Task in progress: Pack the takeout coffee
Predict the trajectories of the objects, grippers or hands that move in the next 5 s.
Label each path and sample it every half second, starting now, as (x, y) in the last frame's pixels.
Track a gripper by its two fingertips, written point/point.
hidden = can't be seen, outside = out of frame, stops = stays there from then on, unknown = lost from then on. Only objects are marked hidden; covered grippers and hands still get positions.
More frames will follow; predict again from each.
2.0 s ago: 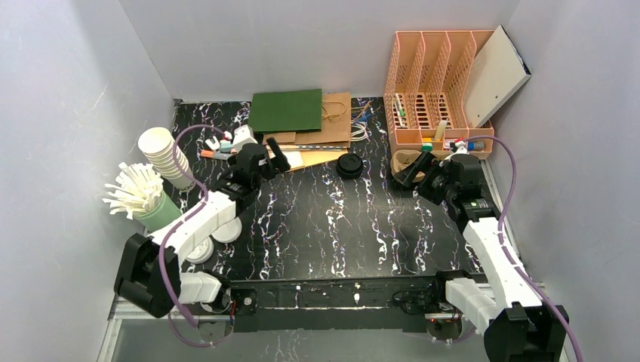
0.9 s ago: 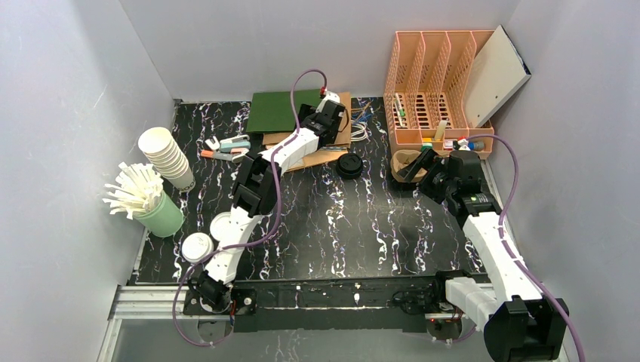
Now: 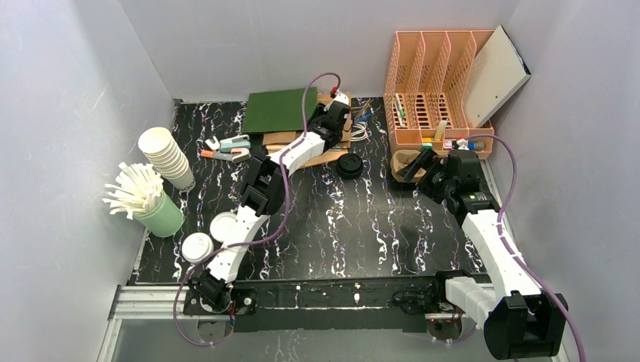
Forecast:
green paper bag: (281, 110) (280, 110) (279, 110) (279, 110) (279, 110) (279, 112) (292, 117) (304, 145) (307, 179) stops
left gripper: (316, 104)/(310, 119) (328, 113)/(329, 129) (320, 109)/(323, 122) (309, 114)/(315, 125) (302, 117)/(307, 127) (300, 123)/(305, 133) (312, 131)/(315, 142) (315, 154)/(321, 164) (310, 184)/(320, 194) stops
right gripper: (398, 172)/(409, 182) (397, 165)/(409, 176) (397, 160)/(409, 172) (397, 161)/(409, 172) (395, 162)/(407, 172) (393, 161)/(405, 170) (392, 155)/(408, 169) (394, 151)/(412, 168) (391, 152)/(406, 168) (364, 162)/(376, 177) (354, 163)/(365, 176)

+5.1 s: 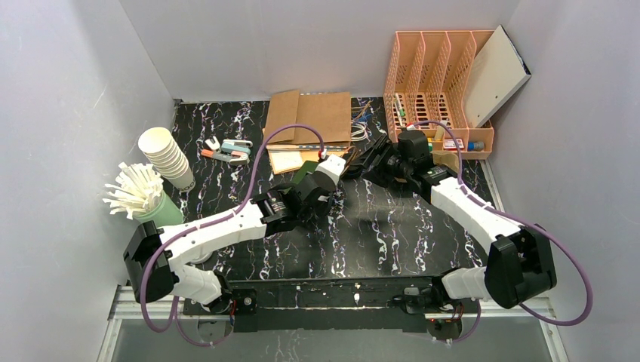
green paper bag: (305, 183) (305, 183) (305, 183) (316, 185) (311, 189) (311, 189) (310, 185) (309, 181) (310, 178) (312, 173) (314, 173)
left gripper: (310, 187)/(322, 198) (310, 187)/(322, 198) (311, 187)/(323, 198) (340, 180)/(335, 209) (357, 178)/(349, 203) (347, 176)/(341, 194) (336, 172)/(332, 185) (329, 168)/(325, 179) (323, 165)/(320, 177) (314, 162)/(315, 174) (310, 162)/(312, 174)
right gripper: (353, 163)/(364, 176) (353, 162)/(363, 175) (359, 165)/(363, 172) (361, 163)/(365, 171) (358, 164)/(362, 172) (352, 166)/(356, 174) (347, 165)/(351, 173) (344, 168)/(351, 177) (351, 172)/(358, 182) (367, 174)/(370, 184) (374, 173)/(375, 184)

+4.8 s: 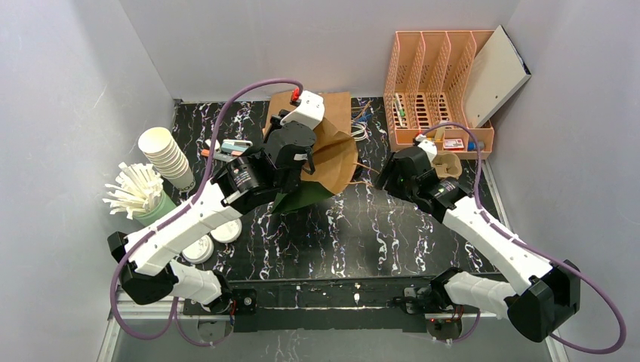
green paper bag: (314, 170) (314, 178) (313, 186) (313, 190) (318, 191) (321, 189) (324, 183) stops
left gripper: (309, 160)/(311, 172) (313, 165)/(313, 177) (317, 170)/(314, 182) (317, 173)/(313, 184) (313, 168)/(308, 180) (341, 169)/(330, 187) (372, 196)/(354, 224) (358, 181)/(376, 225) (345, 190)/(367, 235) (340, 194)/(339, 226) (344, 189)/(331, 211)
right gripper: (378, 175)/(378, 186) (365, 170)/(368, 180) (352, 165)/(357, 174) (346, 163)/(352, 172) (349, 162)/(354, 169) (355, 155)/(359, 162) (358, 147)/(362, 154) (357, 147)/(361, 154) (353, 148)/(357, 155) stops

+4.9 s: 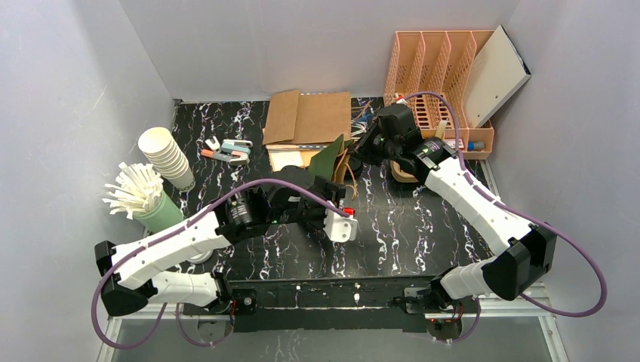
green paper bag: (325, 180) (324, 180) (324, 180) (324, 189) (324, 199) (323, 210) (322, 208) (321, 209) (320, 210) (320, 212) (323, 218)
left gripper: (342, 189)/(329, 211) (358, 187)/(343, 209) (361, 184)/(348, 205) (346, 183)/(338, 197) (331, 183)/(326, 191) (320, 185)/(316, 192) (317, 189)/(313, 196) (310, 193)/(306, 200) (300, 192)/(296, 199) (293, 193)/(289, 200) (302, 198)/(299, 205)
right gripper: (349, 149)/(353, 156) (349, 149)/(353, 156) (348, 149)/(352, 156) (346, 148)/(351, 155) (347, 145)/(355, 154) (351, 155)/(368, 168) (343, 194)/(360, 206) (339, 209)/(352, 218) (343, 213)/(351, 220) (345, 219)/(350, 223) (339, 216)/(345, 221)

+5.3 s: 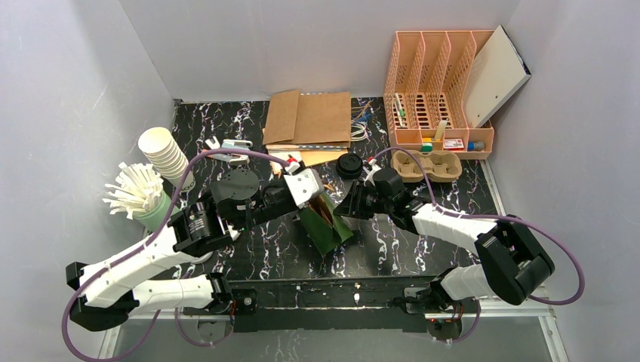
green paper bag: (324, 220) (327, 223) (325, 220) (318, 222) (311, 224) (310, 220) (331, 217) stops
left gripper: (309, 201)/(306, 208) (312, 203)/(309, 210) (303, 188)/(299, 195) (304, 188)/(300, 195) (305, 187)/(301, 194) (316, 191)/(312, 198) (325, 200)/(323, 207) (323, 203)/(321, 210) (320, 204)/(318, 211) stops
right gripper: (335, 210)/(341, 215) (334, 206)/(343, 213) (341, 209)/(347, 214) (349, 216)/(355, 222) (358, 222)/(362, 230) (355, 214)/(360, 222) (349, 201)/(355, 210) (347, 214)/(353, 221) (345, 219)/(352, 224) stops

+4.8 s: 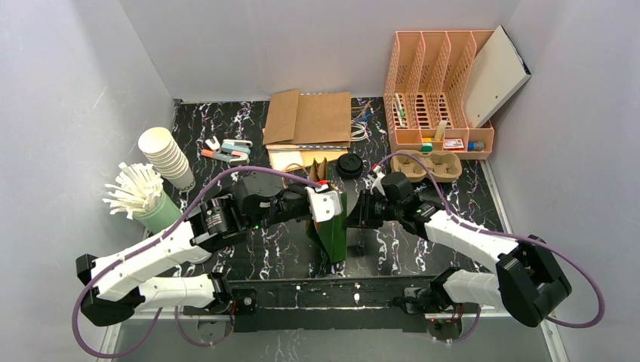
green paper bag: (327, 215) (326, 213) (322, 213) (325, 218) (330, 232) (313, 236) (316, 234) (318, 233) (320, 232) (317, 234) (314, 237)
left gripper: (318, 204)/(316, 211) (313, 197)/(310, 204) (298, 199)/(295, 206) (305, 209)/(304, 216) (327, 210)/(326, 217) (334, 207)/(333, 214) stops
right gripper: (344, 222)/(351, 227) (347, 224)/(351, 228) (350, 228)/(354, 233) (348, 230)/(354, 237) (350, 226)/(361, 238) (353, 200)/(363, 210) (350, 195)/(362, 205) (347, 190)/(361, 200) stops

